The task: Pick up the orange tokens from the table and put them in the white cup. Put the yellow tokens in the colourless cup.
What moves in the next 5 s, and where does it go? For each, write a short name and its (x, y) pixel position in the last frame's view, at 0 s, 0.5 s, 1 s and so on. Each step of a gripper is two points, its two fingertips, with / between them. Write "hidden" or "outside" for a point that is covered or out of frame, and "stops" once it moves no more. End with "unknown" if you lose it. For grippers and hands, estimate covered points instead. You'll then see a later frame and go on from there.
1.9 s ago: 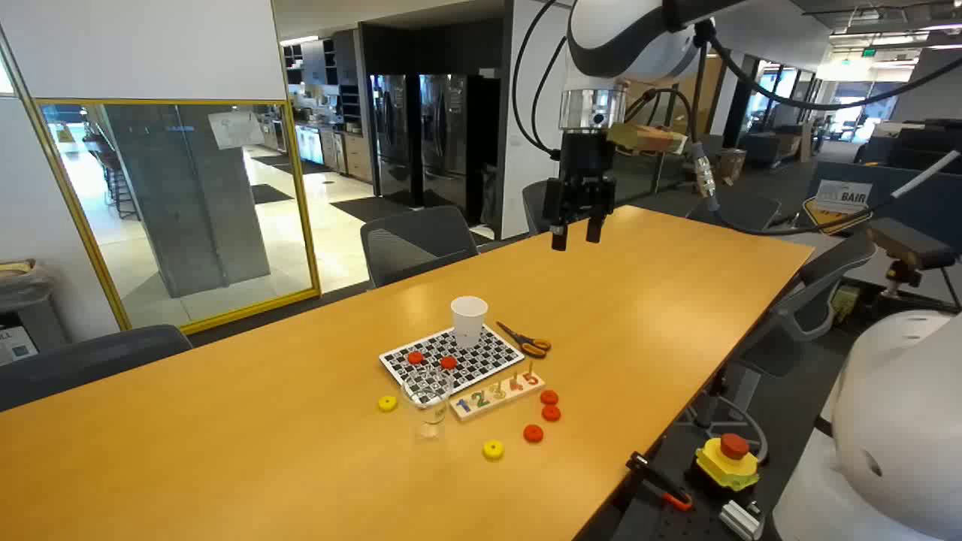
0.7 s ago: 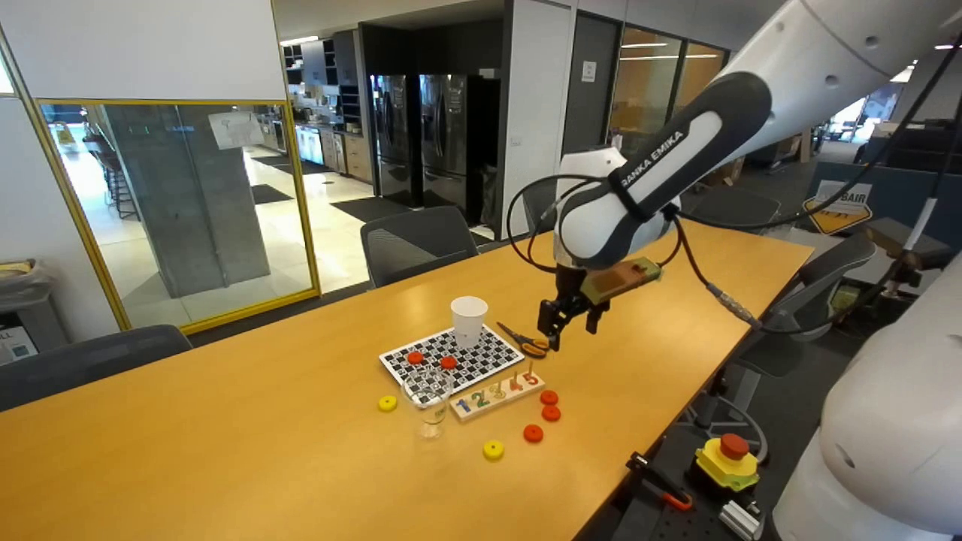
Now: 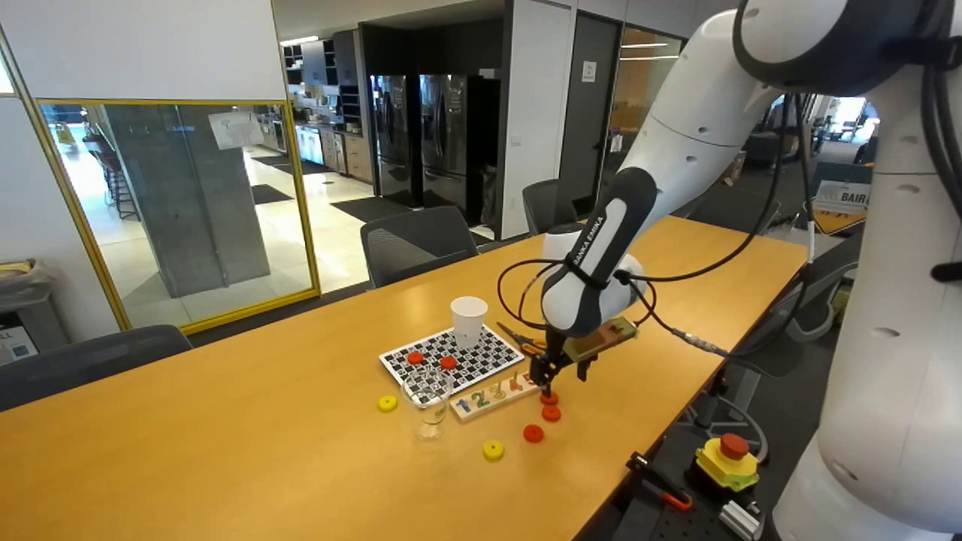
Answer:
orange token: (549, 397) (549, 397) (549, 397) (549, 397) (552, 397) (556, 397) (547, 350) (505, 320) (472, 298) (469, 298) hidden
gripper: (580, 379)/(548, 395) (571, 386)/(537, 396) (569, 388)/(534, 395) (568, 391)/(533, 398) (563, 395)/(536, 400) (563, 395)/(547, 398) (556, 350)/(540, 354) (502, 303)/(486, 305) (479, 296)/(464, 297) (477, 296)/(462, 298) (485, 295)/(456, 299)

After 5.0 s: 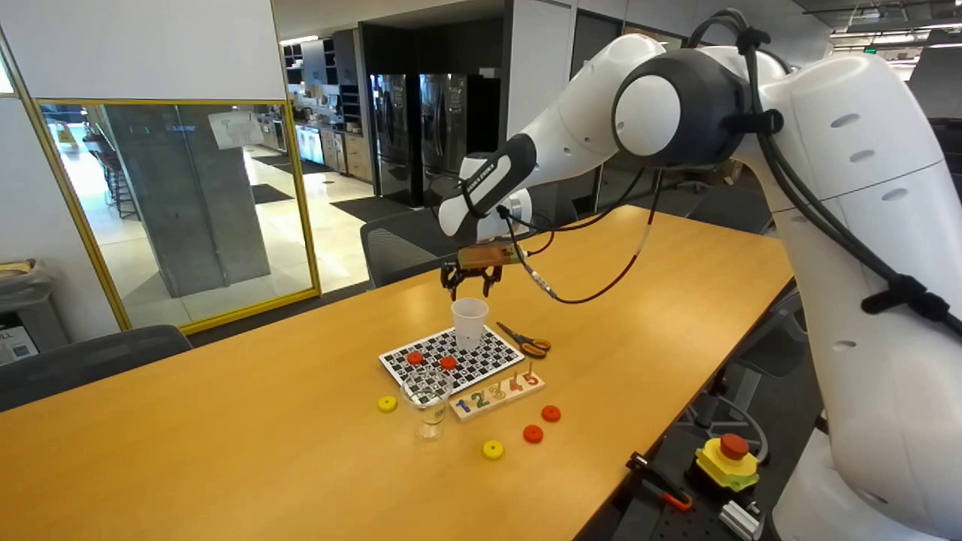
orange token: (448, 362) (448, 362) (448, 362) (448, 362) (448, 362) (448, 362) (447, 361) (443, 354) (437, 340) (438, 300) (463, 302)
gripper: (485, 295)/(456, 299) (475, 296)/(440, 302) (467, 330)/(429, 333) (469, 358)/(431, 358) (475, 363)/(438, 360) (471, 364)/(436, 360) (466, 364)/(438, 361) (459, 362)/(443, 360) (447, 339)/(431, 337) (447, 297)/(431, 294) (476, 300)/(460, 301)

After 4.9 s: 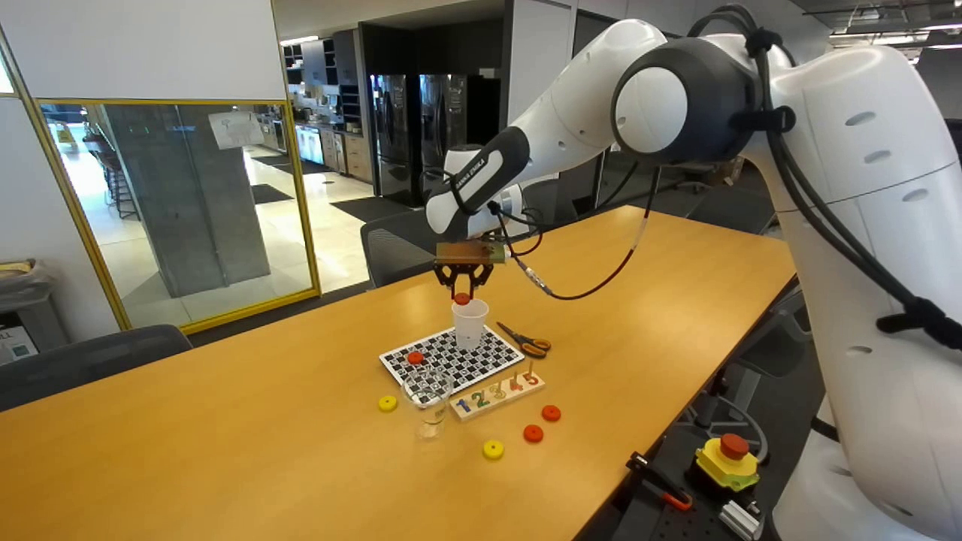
gripper: (471, 297)/(455, 297) (478, 308)/(463, 310) (484, 305)/(456, 307) (467, 293)/(431, 297) (427, 333)/(388, 336) (427, 357)/(389, 357) (427, 358)/(390, 357) (432, 352)/(396, 352) (436, 355)/(400, 355) (428, 357)/(407, 357) (425, 353)/(409, 354)

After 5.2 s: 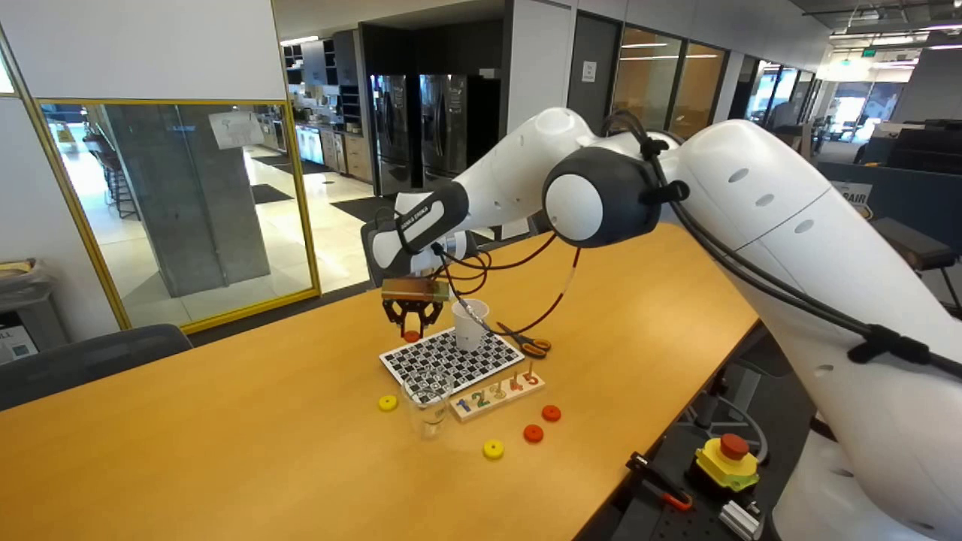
orange token: (410, 335) (444, 291) hidden hidden hidden hidden hidden hidden hidden hidden hidden
gripper: (422, 337)/(406, 337) (453, 288)/(438, 289) (479, 299)/(463, 301) (492, 306)/(465, 310) (514, 300)/(479, 307) (543, 322)/(509, 334) (555, 364)/(526, 381) (559, 386)/(529, 402) (563, 395)/(531, 410) (568, 398)/(535, 411) (571, 404)/(538, 418)

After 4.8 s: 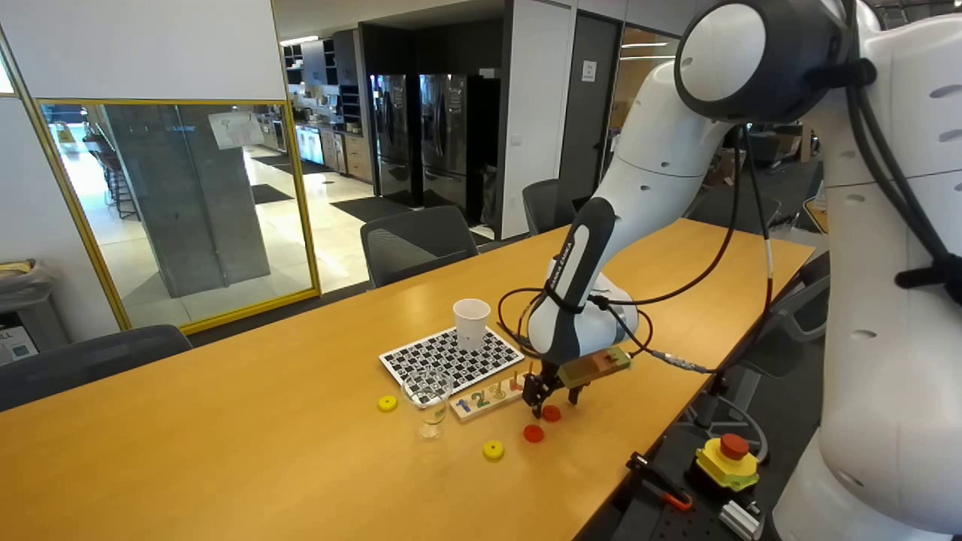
orange token: (550, 413) (548, 403) (547, 392) (531, 356) (488, 307) (470, 302) hidden hidden hidden hidden hidden
gripper: (570, 402)/(537, 416) (567, 407)/(540, 418) (562, 408)/(546, 414) (539, 352)/(524, 357) (491, 299)/(477, 302) (475, 300)/(461, 304) (478, 302)/(457, 307) (496, 299)/(464, 307) (523, 319)/(490, 330) (554, 370)/(522, 385) (554, 403)/(522, 421)

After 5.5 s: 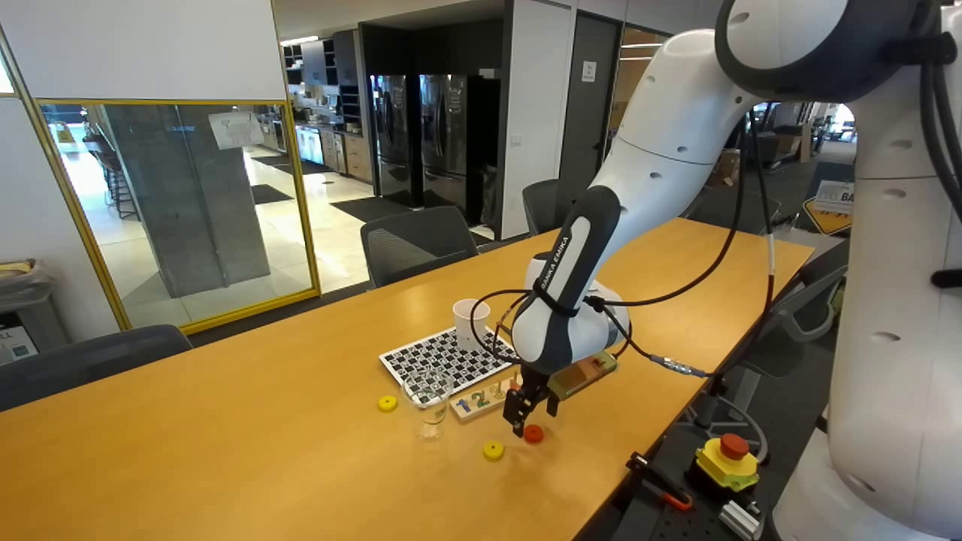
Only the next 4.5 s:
orange token: (534, 433) (534, 433) (535, 433) (530, 415) (510, 361) (479, 304) (470, 301) (466, 302) hidden hidden
gripper: (549, 415)/(519, 434) (549, 418)/(519, 439) (547, 424)/(523, 441) (540, 427)/(527, 436) (515, 358)/(502, 366) (484, 300)/(470, 306) (473, 299)/(459, 304) (475, 302)/(461, 308) (485, 298)/(455, 312) (503, 321)/(472, 339)

